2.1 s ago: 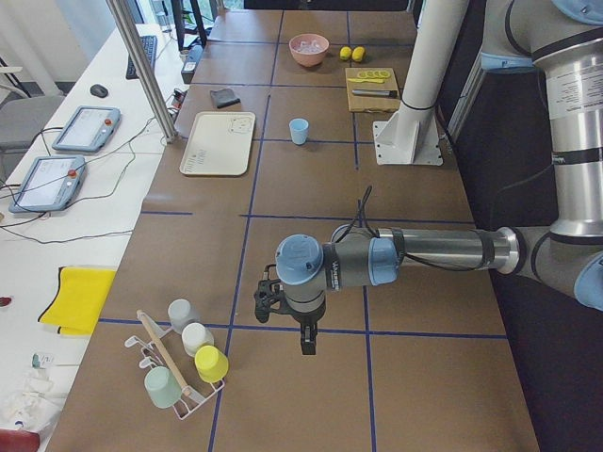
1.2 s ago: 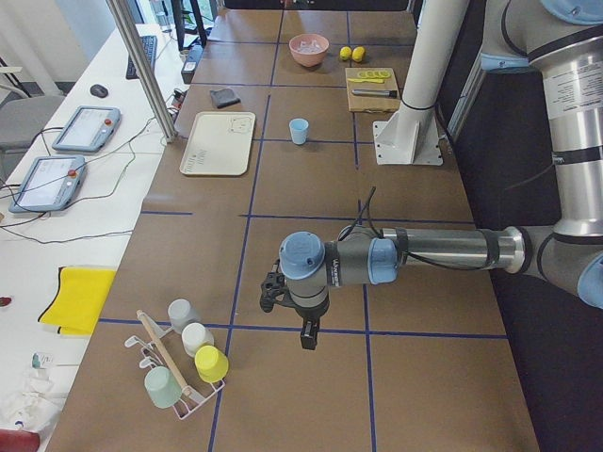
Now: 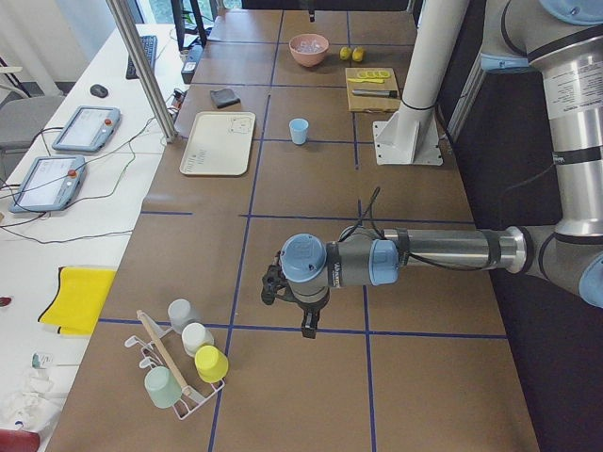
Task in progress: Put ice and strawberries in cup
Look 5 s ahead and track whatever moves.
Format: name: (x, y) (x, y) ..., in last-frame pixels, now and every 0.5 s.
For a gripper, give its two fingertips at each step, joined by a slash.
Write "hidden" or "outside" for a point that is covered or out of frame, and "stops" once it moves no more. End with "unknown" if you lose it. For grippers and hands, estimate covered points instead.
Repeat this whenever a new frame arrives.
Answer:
robot's right gripper: (310, 22)/(310, 15) (308, 30)/(312, 23) (304, 38)/(313, 31) (303, 45)/(313, 40) (304, 48)/(314, 43) (305, 50)/(314, 44) (306, 50)/(314, 45) (307, 51)/(313, 47) (308, 50)/(312, 48) (308, 48)/(311, 46) (303, 44)/(307, 42)

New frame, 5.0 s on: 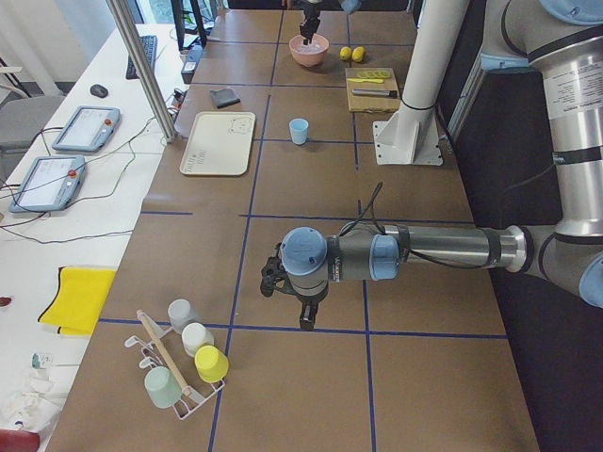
clear ice cube: (307, 44) (305, 65) (302, 87) hidden hidden hidden hidden hidden hidden hidden hidden
robot's right gripper: (303, 44)/(307, 42) (299, 58)/(301, 57) (298, 89)/(301, 87) (298, 109)/(301, 107) (294, 123)/(298, 120) (292, 119)/(301, 113) (287, 79)/(297, 74) (299, 53)/(305, 46) (305, 39)/(305, 30) stops

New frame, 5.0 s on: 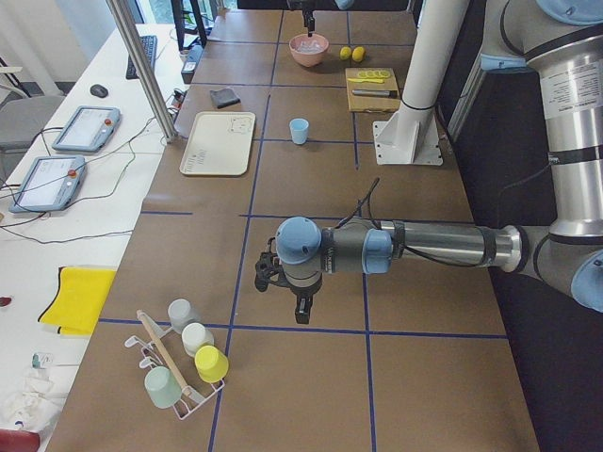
clear ice cube: (315, 46) (315, 46) (315, 46) (315, 46) (315, 46) (315, 46) (313, 49) (301, 70) (290, 92) (290, 108) (293, 119)
robot's right gripper: (307, 35)/(303, 26) (309, 38)/(305, 30) (311, 41)/(307, 33) (313, 44)/(309, 37) (313, 45)/(310, 39) (313, 44)/(311, 42) (311, 44)/(310, 42) (296, 56)/(296, 54) (286, 92)/(288, 91) (287, 113)/(289, 111) (293, 121)/(295, 119)

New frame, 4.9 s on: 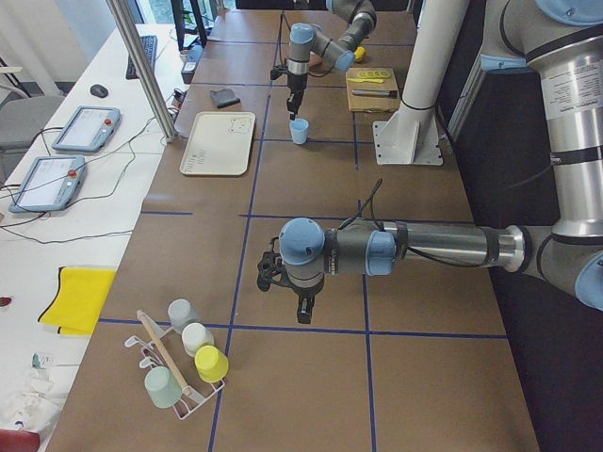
robot's right gripper: (292, 120)/(293, 118) (295, 122)/(297, 120) (293, 122)/(299, 115) (290, 106)/(296, 100) (289, 67)/(293, 62) (300, 45)/(299, 37) (305, 37)/(301, 28) (301, 40)/(298, 31) (302, 43)/(299, 35) (303, 46)/(300, 38) (304, 47)/(301, 41)

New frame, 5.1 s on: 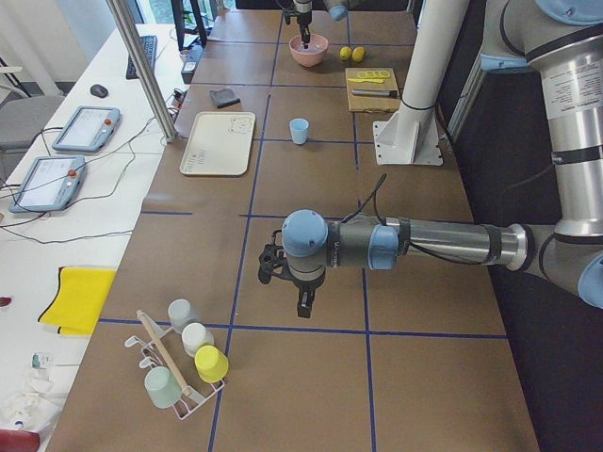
clear ice cube: (306, 48) (303, 48) (301, 47) (298, 47) (298, 70) (299, 93) (300, 113) hidden hidden hidden hidden
robot's left gripper: (307, 310)/(313, 277) (307, 310)/(313, 277) (308, 310)/(313, 277) (307, 309)/(313, 276) (307, 308)/(314, 275) (311, 310)/(317, 277) (311, 309)/(317, 276) (311, 305)/(316, 272) (309, 287)/(314, 256) (304, 275)/(309, 248) (293, 272)/(299, 247)
robot's right gripper: (304, 47)/(301, 41) (303, 46)/(302, 43) (303, 44)/(302, 41) (296, 44)/(296, 42) (294, 83)/(295, 82) (296, 112)/(298, 110) (296, 115)/(298, 113) (292, 112)/(298, 107) (286, 70)/(293, 65) (292, 43)/(294, 37) (296, 34)/(297, 28)

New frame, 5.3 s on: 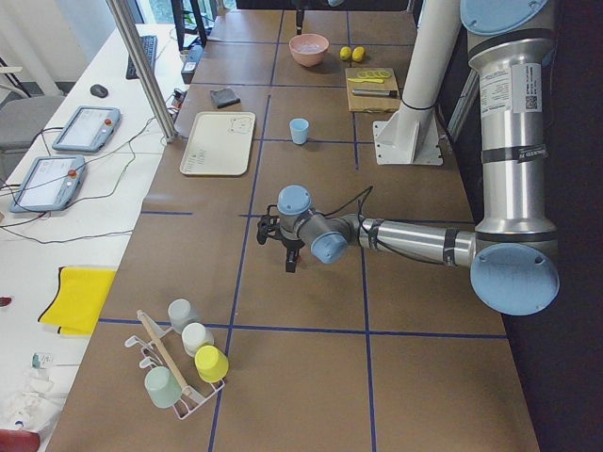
robot's left gripper: (292, 269)/(297, 245) (294, 270)/(298, 246) (294, 268)/(299, 246) (296, 269)/(300, 248) (297, 262)/(298, 254) (293, 238)/(295, 230) (293, 162)/(293, 155) (301, 122)/(300, 115) (298, 120)/(298, 113) (298, 120)/(297, 113) (297, 123)/(297, 108)

